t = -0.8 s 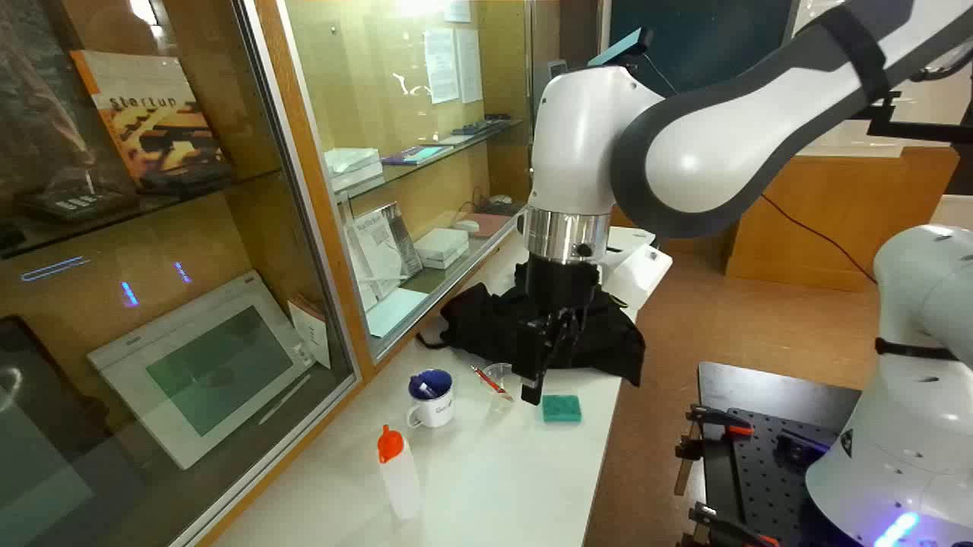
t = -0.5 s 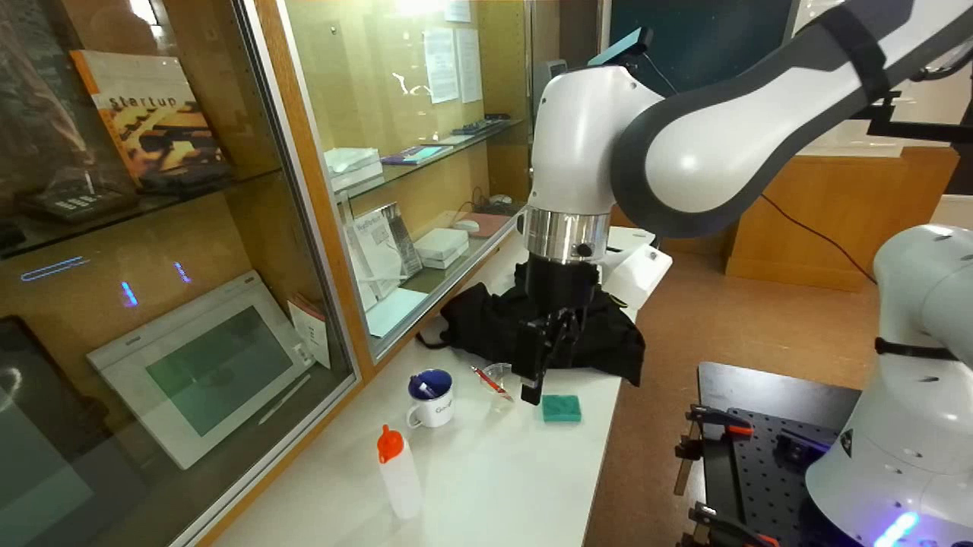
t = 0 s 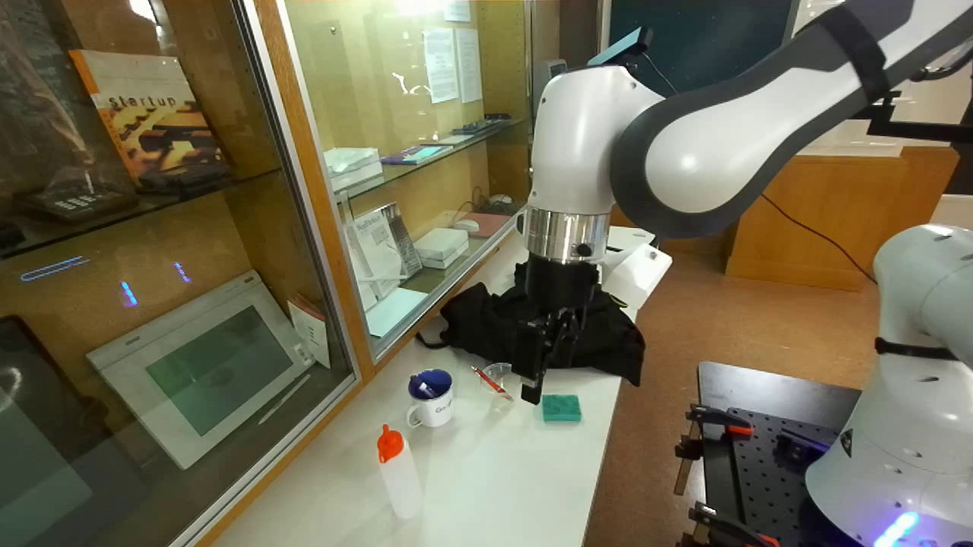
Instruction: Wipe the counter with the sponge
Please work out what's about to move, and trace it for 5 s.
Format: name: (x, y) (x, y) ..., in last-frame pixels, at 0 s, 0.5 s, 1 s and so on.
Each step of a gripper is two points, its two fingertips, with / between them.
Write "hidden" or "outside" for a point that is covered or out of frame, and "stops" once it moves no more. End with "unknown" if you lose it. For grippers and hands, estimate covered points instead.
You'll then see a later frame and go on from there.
green sponge: (561, 409) (561, 409) (561, 409) (561, 409) (561, 409) (561, 409) (561, 409) (559, 404) (559, 403) (538, 433) (519, 471)
gripper: (558, 365)/(530, 398) (565, 339)/(543, 370) (572, 322)/(561, 350) (583, 325)/(574, 353) (580, 339)/(570, 369) (582, 362)/(568, 391) (574, 379)/(558, 407) (562, 393)/(553, 406) (558, 398)/(556, 401) (541, 416)/(539, 419) (513, 468)/(512, 472)

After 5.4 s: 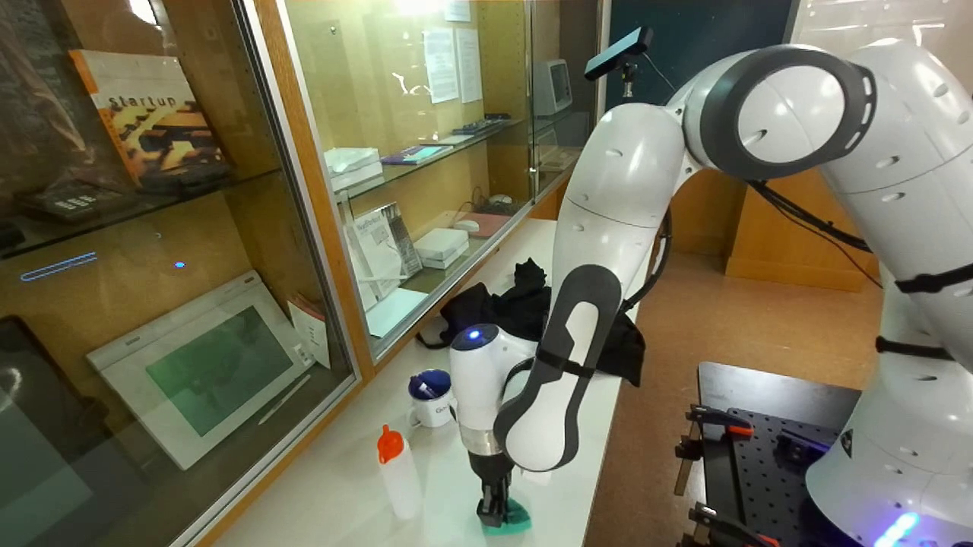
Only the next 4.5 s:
green sponge: (506, 518) (520, 499) (534, 480) (565, 443) (559, 456) (540, 494) (516, 485) (493, 442) (472, 438) (464, 448)
gripper: (501, 512)/(500, 517) (502, 517)/(501, 522) (529, 477)/(527, 480) (563, 438)/(562, 441) (556, 451)/(555, 455) (536, 490)/(535, 494) (513, 486)/(512, 490) (489, 434)/(487, 438) (474, 419)/(468, 434) (479, 404)/(463, 438)

